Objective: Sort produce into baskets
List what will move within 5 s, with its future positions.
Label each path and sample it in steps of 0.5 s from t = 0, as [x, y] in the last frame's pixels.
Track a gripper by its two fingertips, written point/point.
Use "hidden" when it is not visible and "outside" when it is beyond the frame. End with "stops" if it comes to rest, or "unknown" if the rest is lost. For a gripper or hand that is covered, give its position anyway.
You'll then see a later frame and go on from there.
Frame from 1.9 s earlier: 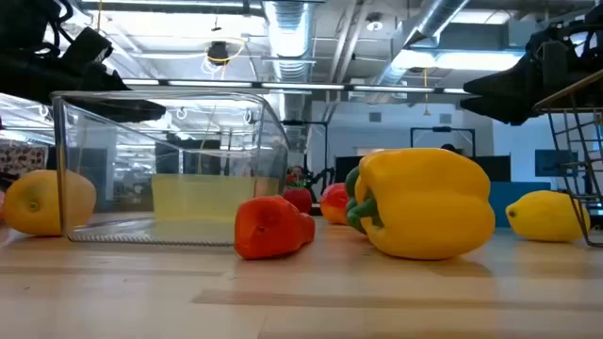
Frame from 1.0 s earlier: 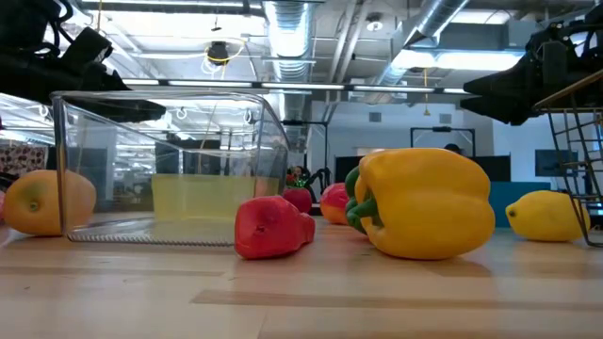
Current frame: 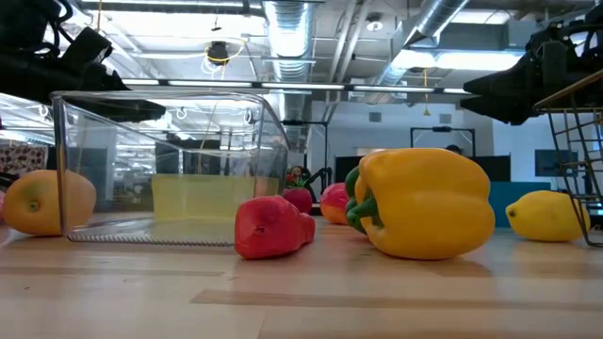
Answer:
robot's right gripper: [464, 88]/[462, 104] [464, 74]/[462, 105] [465, 41]/[461, 75] [435, 31]/[436, 63] outside/[389, 14] [349, 2]/[357, 52] [345, 77]/[363, 117] [347, 106]/[368, 140] [350, 133]/[371, 159] [364, 181]/[382, 193] [374, 184]/[388, 193]

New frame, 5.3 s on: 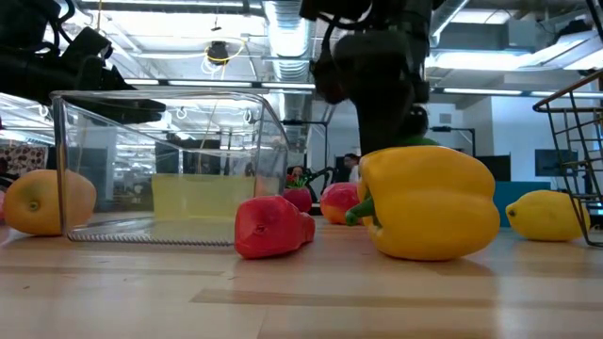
green bell pepper: [403, 179] [391, 90] [420, 116] [439, 161] hidden hidden hidden hidden hidden hidden hidden
robot's right gripper: [365, 160]/[381, 175] [358, 69]/[375, 96] [393, 116]/[410, 120] [418, 168]/[437, 165] [423, 178]/[445, 175] [425, 179]/[443, 176] [423, 178]/[440, 177] [421, 167]/[439, 167] [388, 142]/[404, 147] [382, 118]/[389, 130] [397, 43]/[390, 88]

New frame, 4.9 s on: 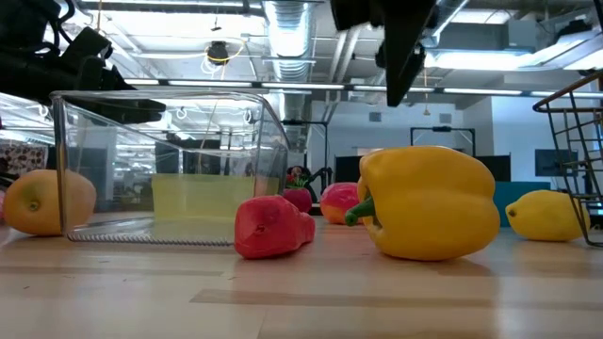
yellow bell pepper: [428, 202] [428, 202] [428, 202] [428, 202] [425, 199] [422, 193] [392, 142] [389, 125] [417, 135] [440, 143] [445, 146]
robot's right gripper: [392, 65]/[390, 100] outside/[386, 49] [411, 41]/[384, 93] [411, 83]/[384, 120] [413, 163]/[382, 176] [414, 158]/[386, 174] [365, 97]/[354, 122] [376, 107]/[365, 114] [406, 127]/[404, 127] [433, 145]/[438, 144] [432, 146]/[437, 145]

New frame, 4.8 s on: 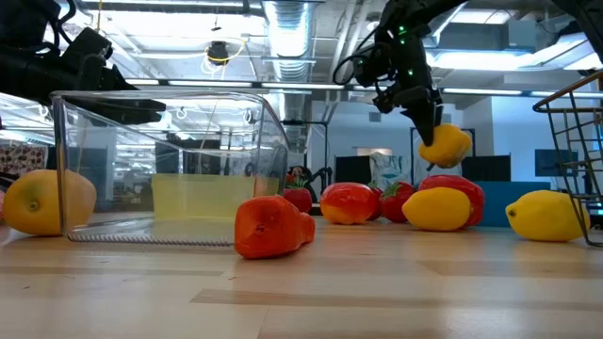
yellow bell pepper: [445, 146] [445, 146] [487, 189] [503, 197] [509, 200] stops
orange: [49, 202] [49, 202] [49, 202] [49, 202] [49, 202] [41, 202] [37, 202] [50, 180] [95, 120] [149, 77] [180, 93]
robot's left gripper: [160, 119]/[164, 110] [163, 116]/[162, 106] [159, 106]/[145, 86] [132, 138]/[97, 106] [101, 165]/[37, 135] [94, 185]/[8, 169] [69, 222]/outside [64, 198]/[1, 188] [99, 146]/[58, 134] [164, 74]/[158, 73] [186, 95]/[188, 97]
robot's right gripper: [432, 146]/[437, 145] [432, 146]/[437, 145] [432, 146]/[438, 145] [432, 147]/[438, 145] [432, 147]/[438, 145] [432, 147]/[438, 145] [432, 147]/[438, 145] [414, 128]/[423, 128] [396, 96]/[407, 100] stops

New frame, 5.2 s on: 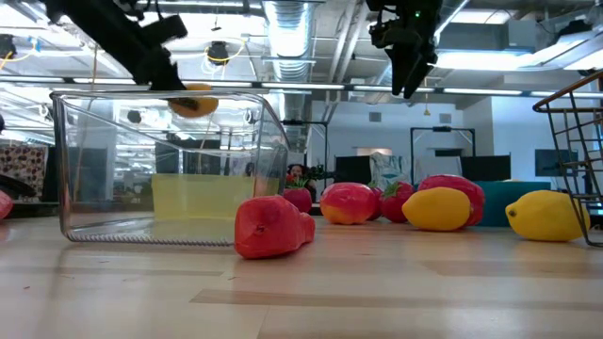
orange: [193, 100] [196, 144] hidden hidden hidden hidden hidden hidden hidden hidden hidden
golden yellow lemon: [437, 209] [437, 209] [437, 209] [437, 209] [437, 209] [437, 209] [437, 209] [438, 209] [439, 210] [426, 197] [380, 160]
red bell pepper: [450, 202] [450, 202] [450, 202] [450, 202] [450, 202] [450, 202] [451, 202] [456, 202] [461, 202] stops
robot's left gripper: [195, 107]/[198, 110] [193, 149]/[195, 157] [198, 159]/[202, 171] [204, 153]/[209, 165] [225, 125]/[232, 134] [229, 122]/[236, 129] stops
robot's right gripper: [393, 96]/[404, 100] [393, 96]/[404, 100] [392, 96]/[405, 100] [384, 74]/[394, 89] [389, 82]/[391, 101] [403, 137]/[402, 147] [426, 177]/[420, 180] [434, 193]/[426, 192] [445, 221]/[435, 215] [436, 224]/[429, 219] [364, 168]/[366, 171]

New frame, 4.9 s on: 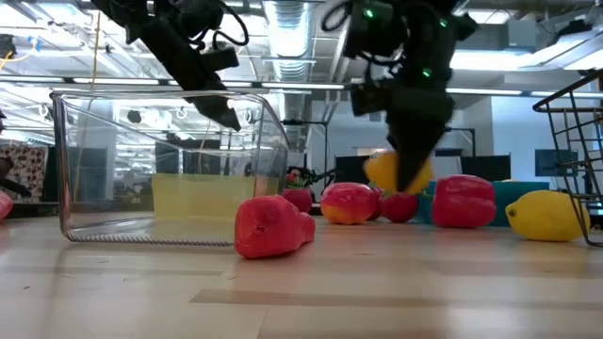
golden yellow lemon: [398, 172] [307, 113] [288, 101] [261, 124] [248, 136] hidden [206, 202] stops
robot's left gripper: [229, 121]/[235, 130] [223, 103]/[230, 112] [207, 82]/[215, 85] stops
robot's right gripper: [391, 183]/[390, 184] [287, 117]/[299, 124] [269, 104]/[283, 112] [244, 126]/[259, 133] [227, 137]/[244, 144] [223, 136]/[248, 146] [223, 134]/[248, 144] [259, 90]/[278, 99] [317, 53]/[328, 66] [340, 116]/[346, 122] [359, 173]/[343, 170]

